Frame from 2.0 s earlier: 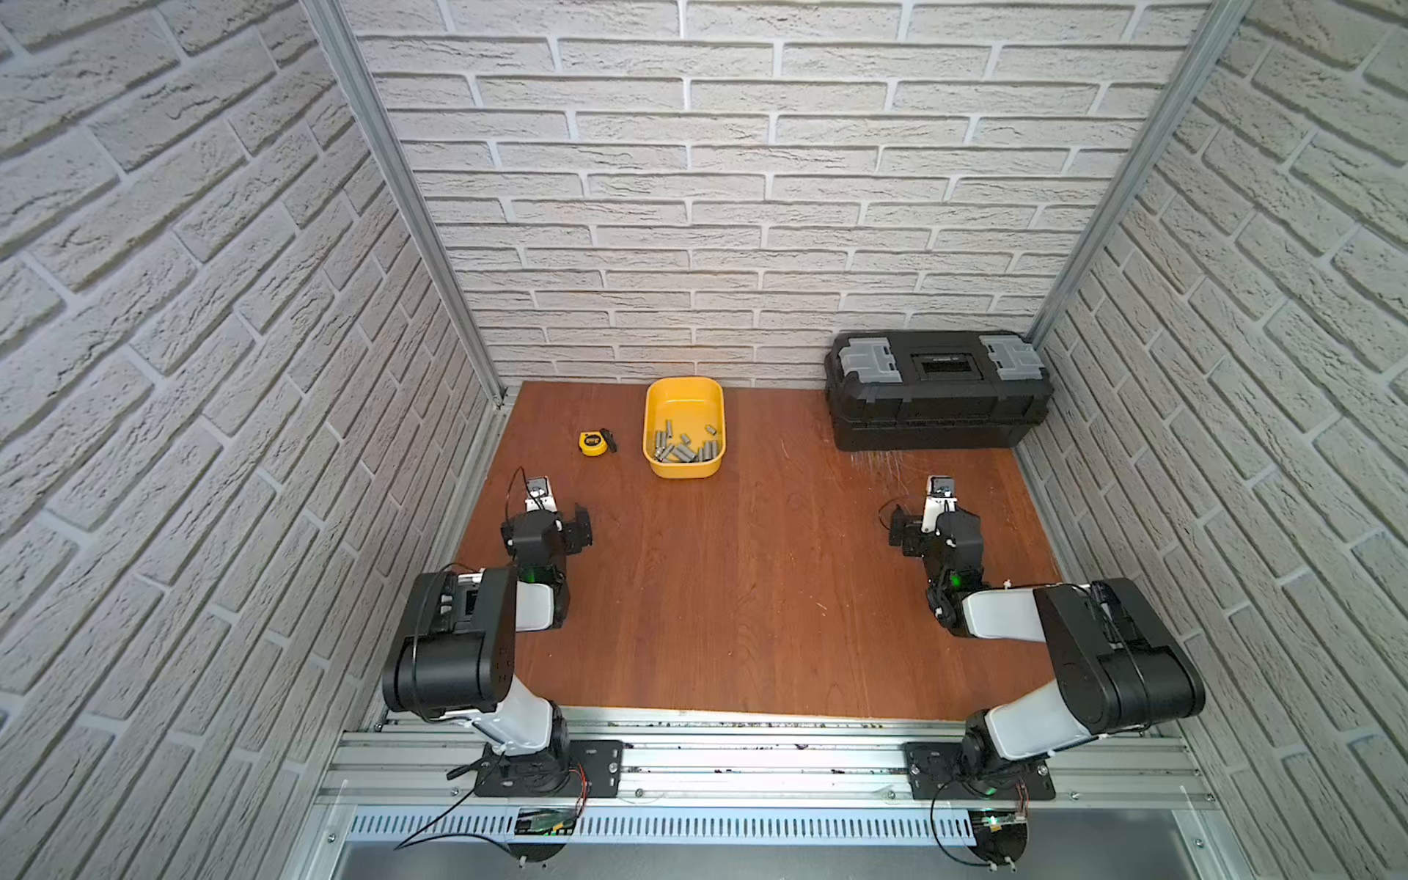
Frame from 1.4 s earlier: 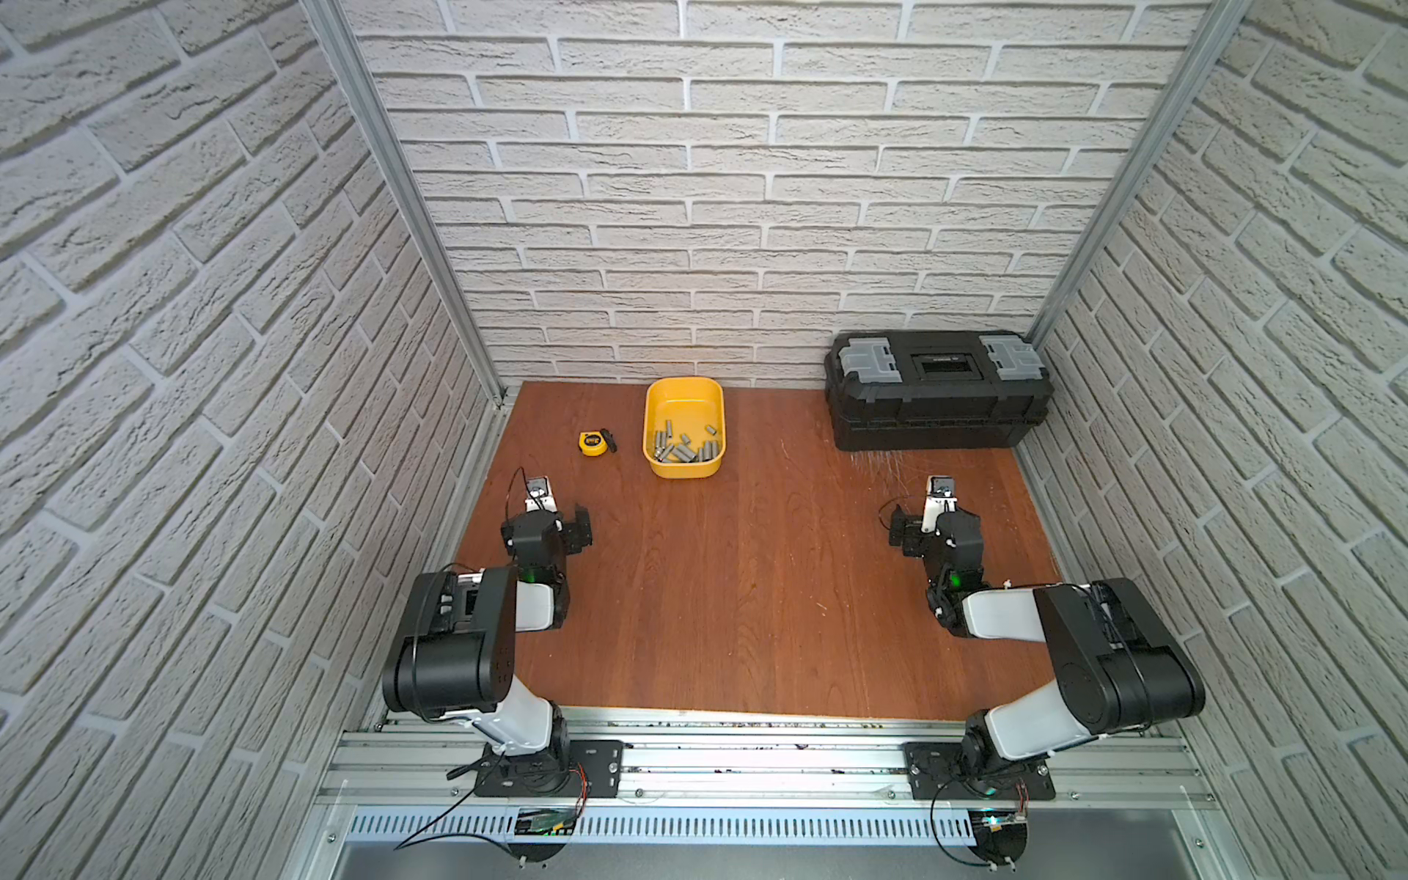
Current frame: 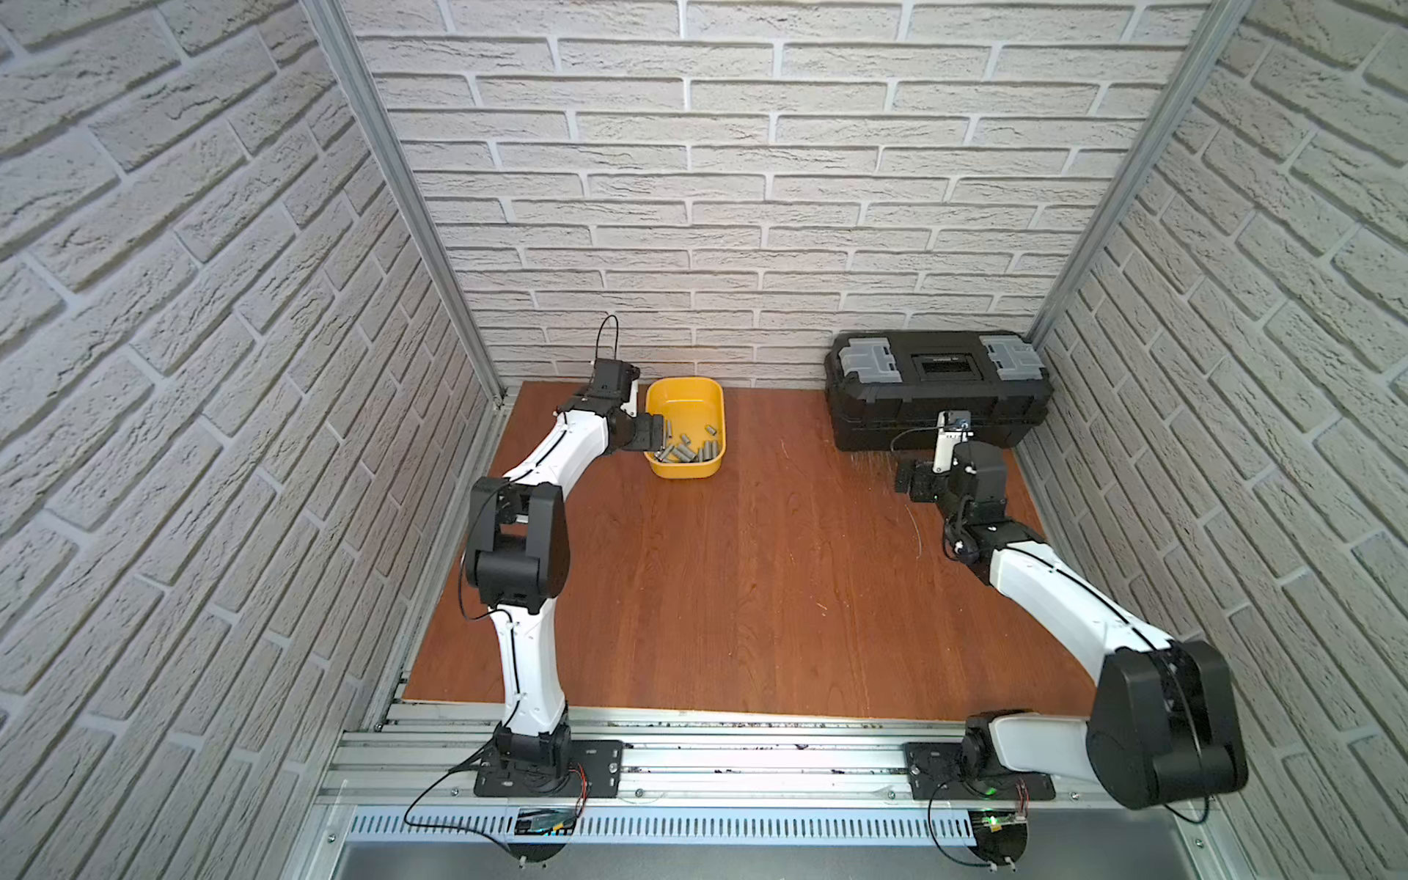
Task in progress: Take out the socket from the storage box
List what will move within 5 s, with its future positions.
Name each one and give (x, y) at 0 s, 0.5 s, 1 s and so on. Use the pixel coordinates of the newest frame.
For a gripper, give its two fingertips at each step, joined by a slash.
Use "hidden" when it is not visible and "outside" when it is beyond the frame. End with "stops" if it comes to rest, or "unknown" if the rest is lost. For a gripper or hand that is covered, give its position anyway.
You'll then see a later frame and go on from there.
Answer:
yellow storage box: (684, 427) (684, 427) (686, 427) (718, 468) (742, 512) (754, 539) (761, 555) stops
short metal socket: (684, 440) (684, 440) (686, 440) (713, 486) (738, 530) (752, 556) (759, 569) (761, 574) (761, 574) hidden hidden
long metal socket: (708, 427) (708, 427) (711, 429) (742, 468) (766, 510) (778, 535) (783, 546) (785, 550) hidden hidden hidden
long metal socket: (669, 429) (669, 429) (669, 431) hidden (746, 526) hidden hidden (733, 570) stops
short metal socket: (713, 431) (713, 431) (715, 433) (746, 473) (771, 515) (782, 541) (788, 555) (790, 561) hidden hidden hidden
long metal socket: hidden (658, 442) hidden hidden hidden hidden hidden (726, 570) stops
robot's left gripper: (614, 437)/(657, 436) (633, 442)/(654, 441) (654, 441)/(655, 441) (671, 479)/(673, 479) (701, 532)/(703, 532) (721, 576)/(723, 576) (698, 581)/(724, 581) (663, 520)/(700, 516) (617, 522)/(657, 512) (610, 538)/(651, 525) (613, 541)/(655, 529)
robot's right gripper: (900, 455)/(955, 456) (892, 498)/(943, 500) (901, 506)/(953, 509) (903, 513)/(956, 514) (900, 508)/(952, 507) (900, 510)/(951, 509) (893, 518)/(943, 516) (831, 534)/(869, 521) (771, 573)/(793, 559) (753, 576)/(769, 565) (751, 578)/(764, 568)

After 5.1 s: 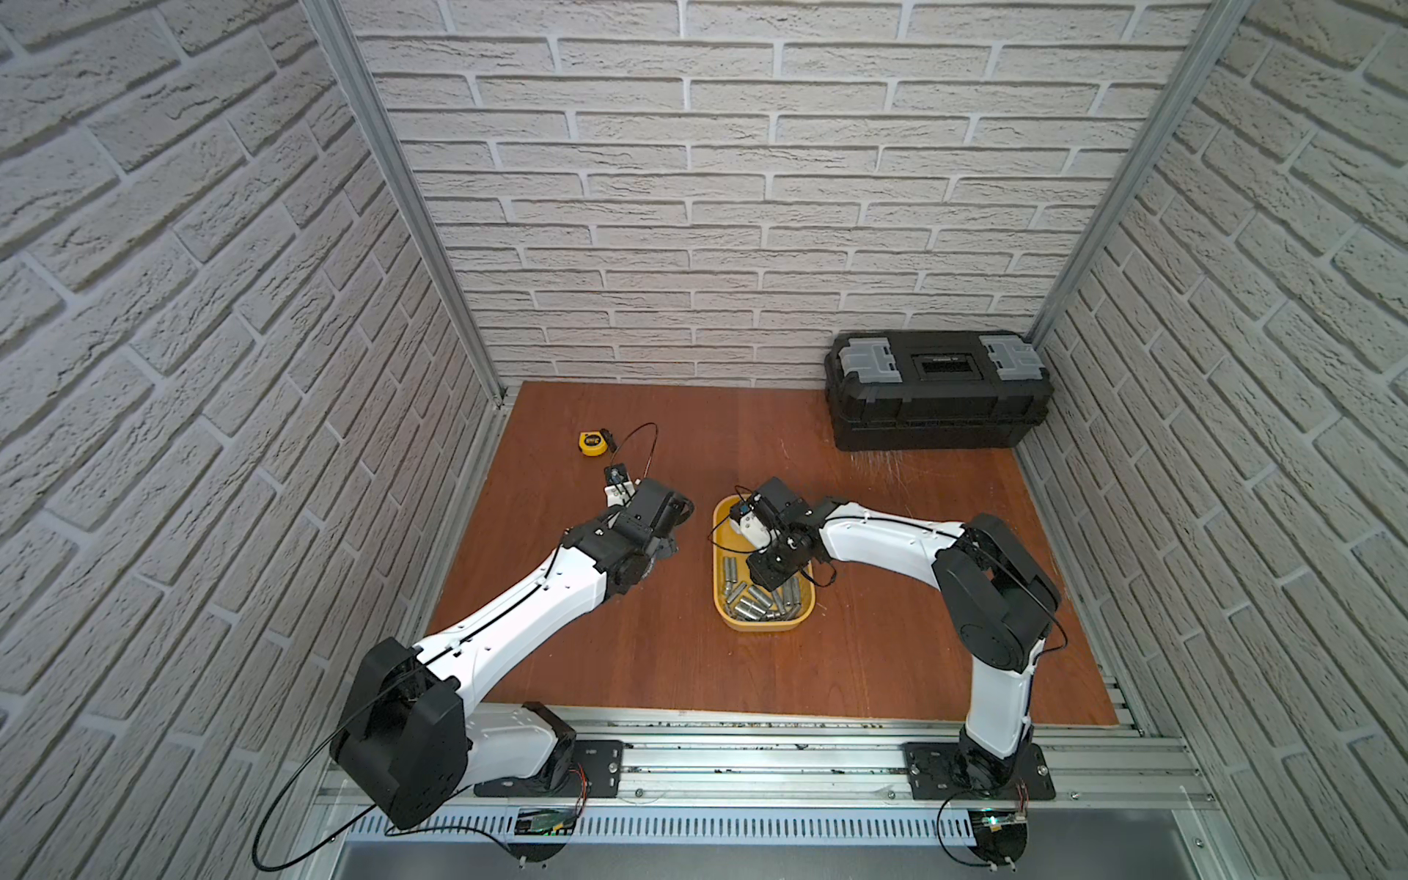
robot's left gripper: (613, 540)/(655, 528) (610, 538)/(653, 526) (609, 538)/(653, 526) (623, 538)/(668, 530) (642, 534)/(688, 530) (653, 533)/(698, 530) (661, 532)/(705, 529) (662, 531)/(707, 528) (695, 510)/(738, 513) (737, 519)/(770, 527) (759, 529)/(788, 536)
robot's right gripper: (753, 581)/(766, 571) (758, 581)/(766, 574) (754, 574)/(758, 571) (758, 536)/(762, 533) (832, 523)/(837, 522) (843, 560)/(849, 559) (839, 558)/(850, 557) (834, 559)/(853, 556) (839, 529)/(862, 525) (848, 527)/(871, 523) (853, 533)/(876, 529)

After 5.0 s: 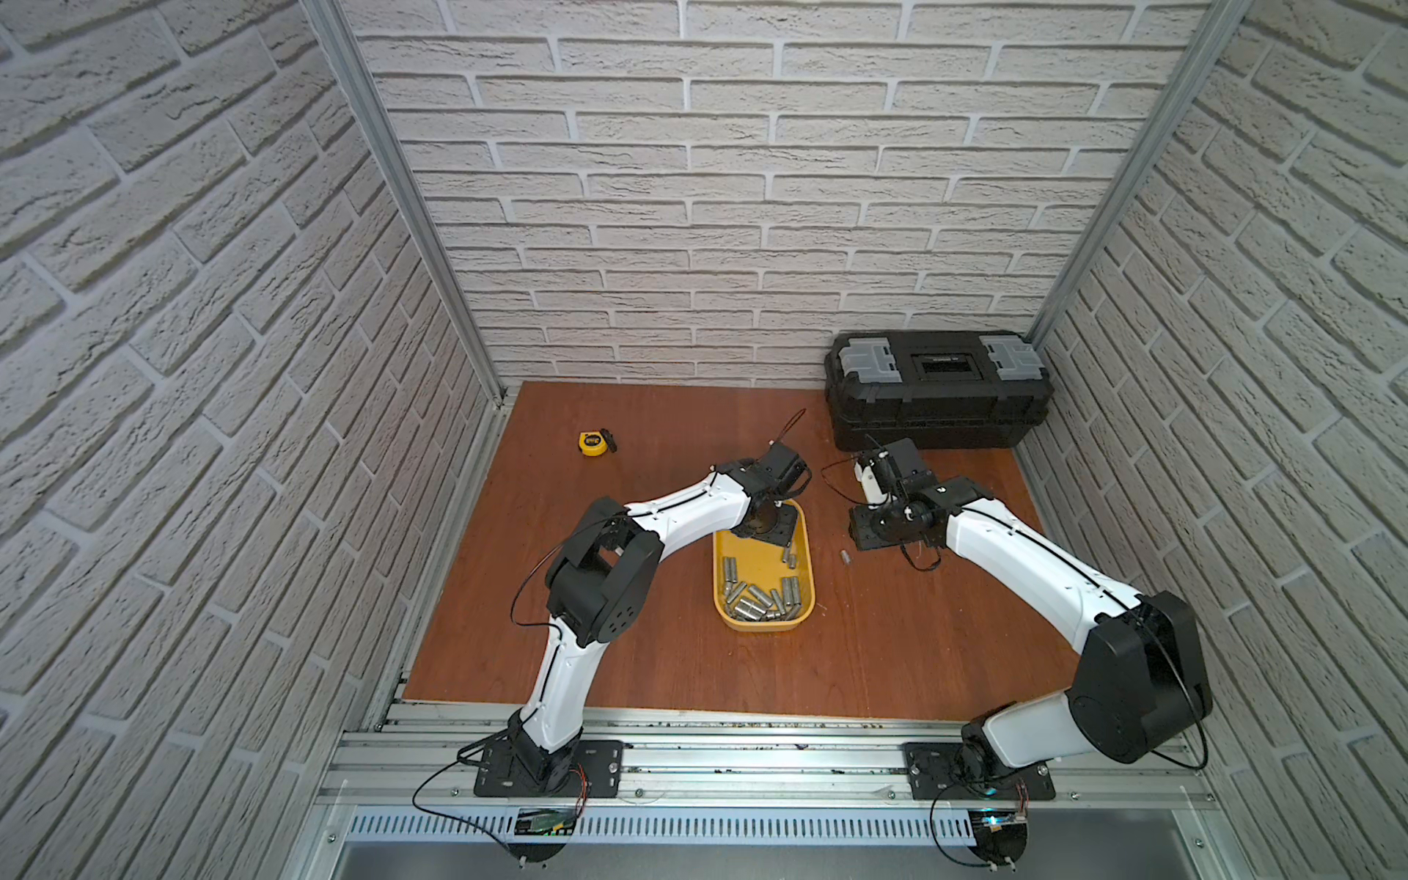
long metal socket: (785, 550) (785, 550) (785, 550) hidden hidden hidden hidden hidden hidden (647, 543) (647, 543)
robot's left gripper: (759, 529)/(788, 536) (767, 540)/(790, 547) (770, 543)/(793, 549) (777, 548)/(787, 551) (776, 548)/(781, 549) (741, 492)/(746, 493) (644, 531)/(649, 531) (644, 544)/(652, 544) (643, 543)/(653, 543) (640, 528)/(653, 528) (630, 532)/(651, 530)
robot's right gripper: (853, 533)/(876, 529) (854, 535)/(877, 532) (854, 535)/(877, 532) (853, 537)/(877, 534) (853, 538)/(876, 535) (850, 542)/(873, 539) (847, 542)/(870, 539) (848, 544)/(870, 541) (848, 546)/(871, 543) (845, 543)/(868, 540) (784, 536)/(805, 530)

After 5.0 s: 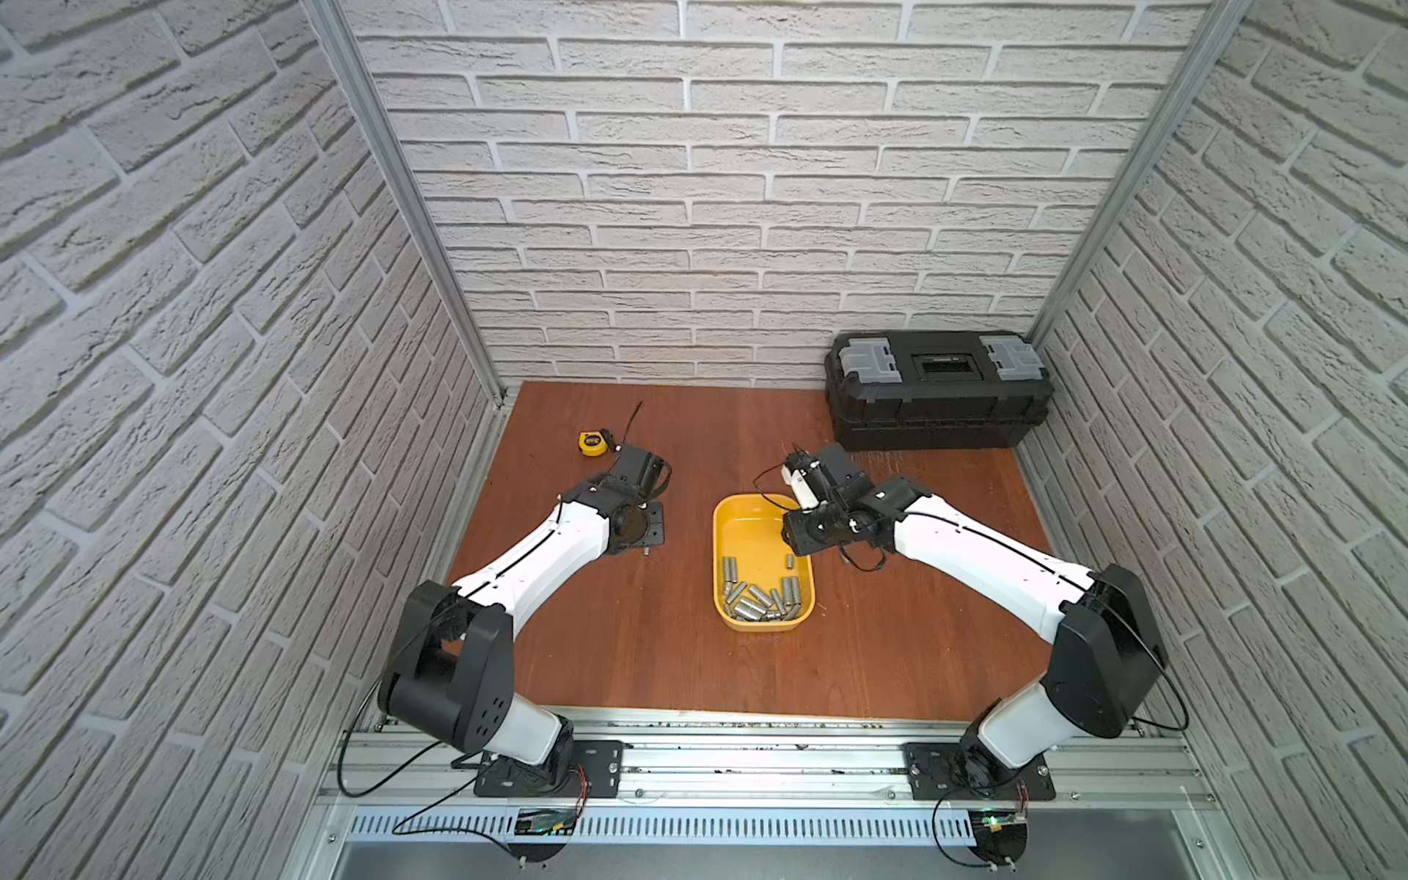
long metal socket: (733, 570) (733, 570) hidden hidden hidden hidden hidden hidden hidden hidden (861, 554)
robot's left gripper: (630, 532)/(651, 530) (620, 533)/(650, 528) (621, 533)/(651, 526) (623, 534)/(653, 527) (626, 535)/(655, 529) (627, 535)/(657, 528) (630, 533)/(660, 527) (634, 534)/(665, 529) (638, 535)/(668, 529) (638, 535)/(669, 530) (652, 517)/(684, 514)
robot's right gripper: (784, 536)/(805, 530) (748, 558)/(767, 551) (730, 563)/(746, 557) (731, 572)/(744, 567) (740, 570)/(747, 567) (750, 569)/(753, 567) (818, 494)/(822, 493) (871, 547)/(875, 547) (864, 554)/(869, 554) (860, 553)/(872, 553) (863, 527)/(885, 528)

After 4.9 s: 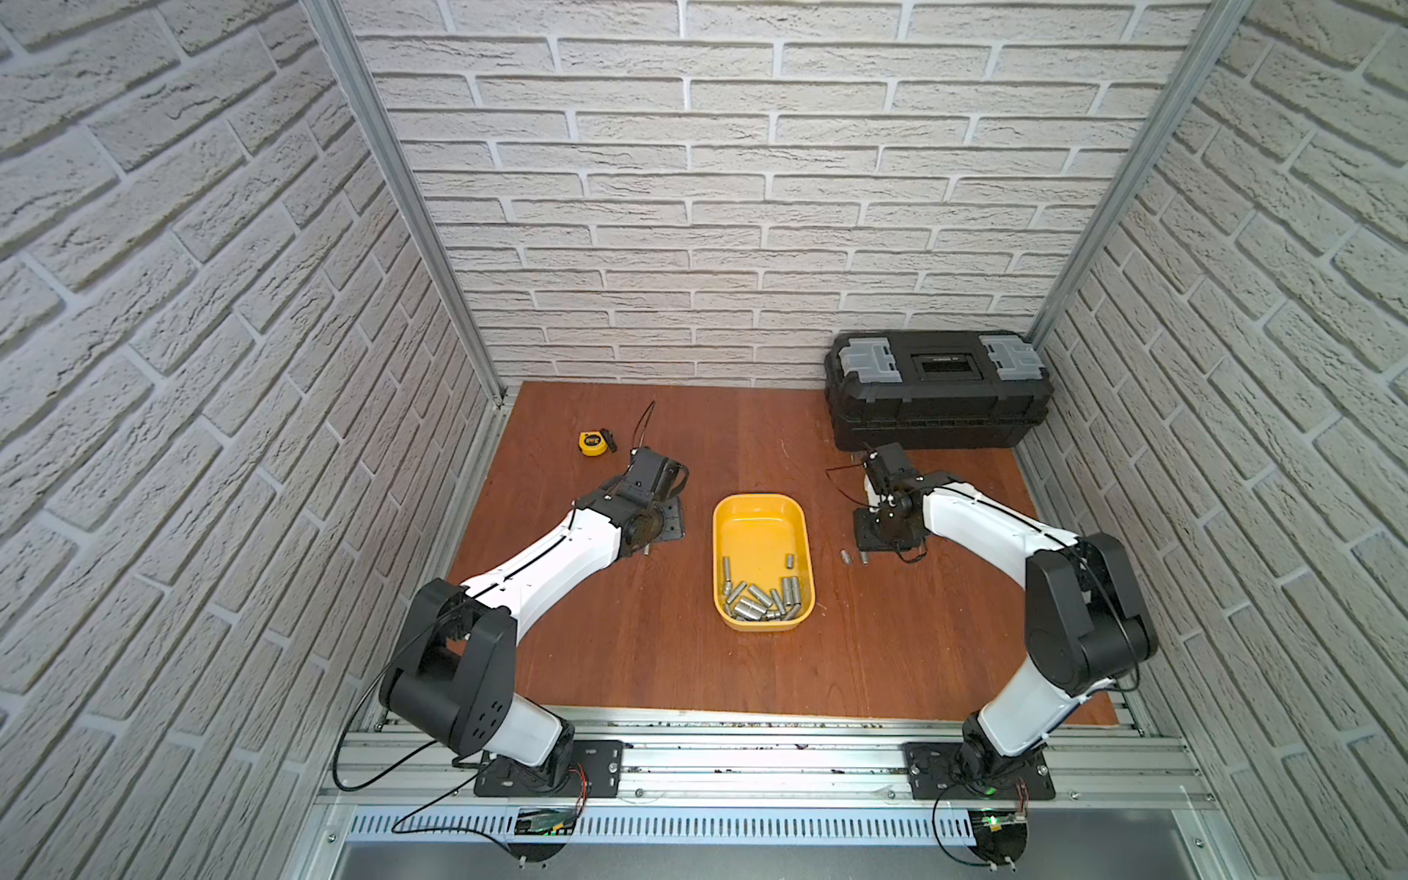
short metal socket: (790, 561) (790, 561) hidden hidden hidden hidden hidden hidden hidden (667, 543) (667, 543)
robot's left gripper: (645, 524)/(676, 520) (703, 507)/(734, 512) (766, 538)/(794, 548) (777, 558)/(797, 567) (785, 564)/(790, 566) (776, 533)/(781, 535) (674, 531)/(680, 531) (666, 551)/(671, 551) (660, 550)/(675, 551) (656, 531)/(677, 531) (606, 505)/(633, 503)
robot's right gripper: (861, 541)/(881, 542) (873, 507)/(896, 508) (875, 522)/(898, 523) (878, 524)/(901, 525) (878, 524)/(901, 525) (878, 524)/(901, 525) (875, 527)/(897, 528) (872, 528)/(895, 529) (872, 530)/(894, 531) (862, 525)/(884, 525) (751, 545)/(770, 538)

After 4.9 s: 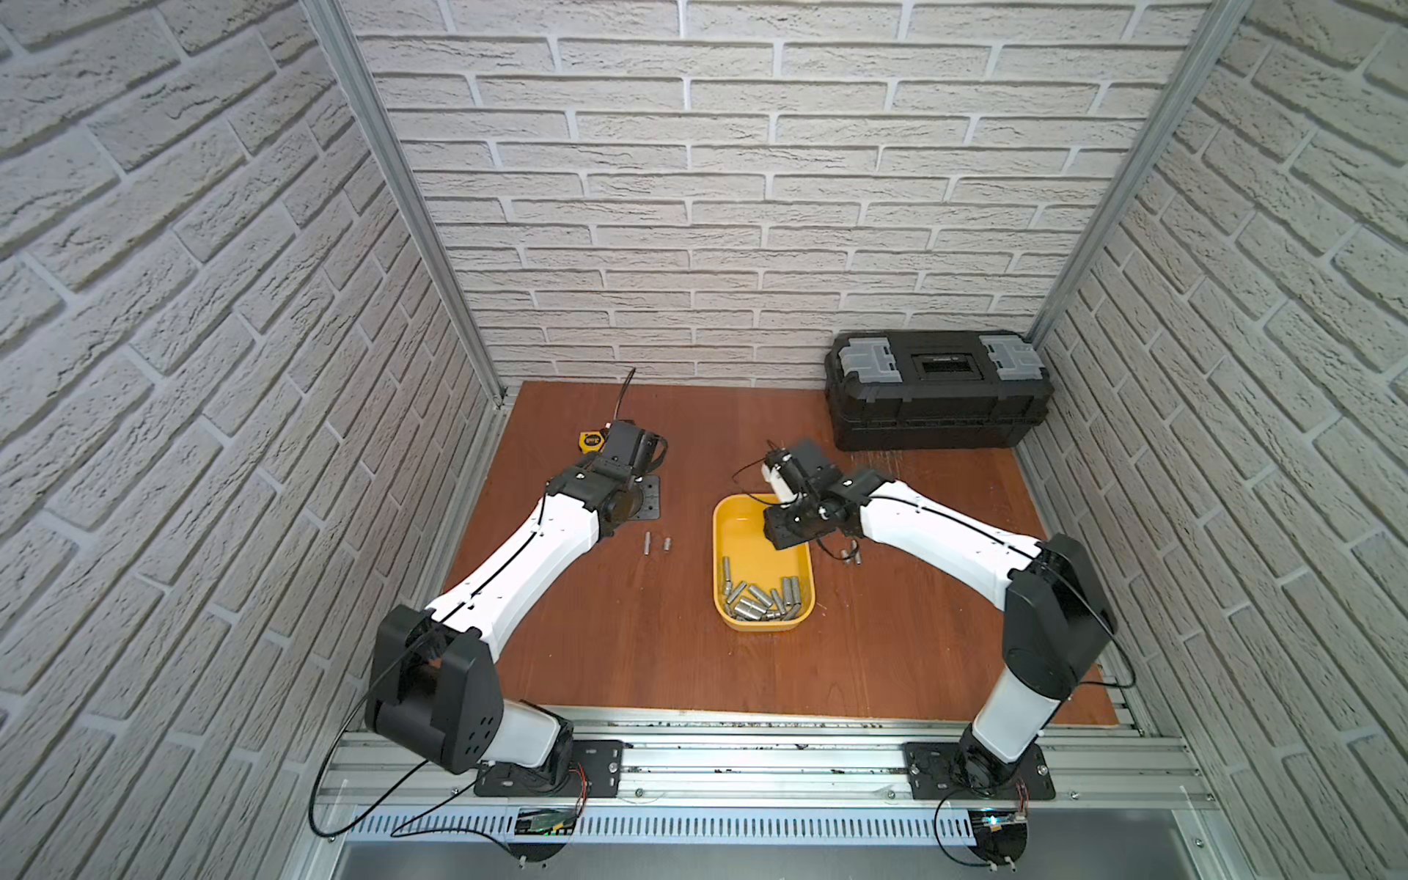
long metal socket: (726, 570) (726, 570) hidden hidden hidden hidden hidden hidden hidden hidden (869, 554)
robot's left gripper: (621, 499)/(647, 497) (592, 519)/(622, 515) (595, 522)/(625, 517) (598, 524)/(628, 519) (601, 526)/(632, 520) (609, 528)/(640, 523) (622, 527)/(653, 524) (627, 525)/(658, 523) (629, 523)/(660, 521) (632, 523)/(663, 521) (685, 513)/(716, 518)
robot's right gripper: (767, 533)/(787, 527) (722, 564)/(741, 556) (722, 582)/(738, 575) (730, 575)/(737, 572) (735, 572)/(739, 570) (776, 504)/(780, 503) (866, 543)/(870, 543) (870, 563)/(874, 563) (867, 561)/(873, 561) (866, 560)/(878, 561) (872, 523)/(887, 524)

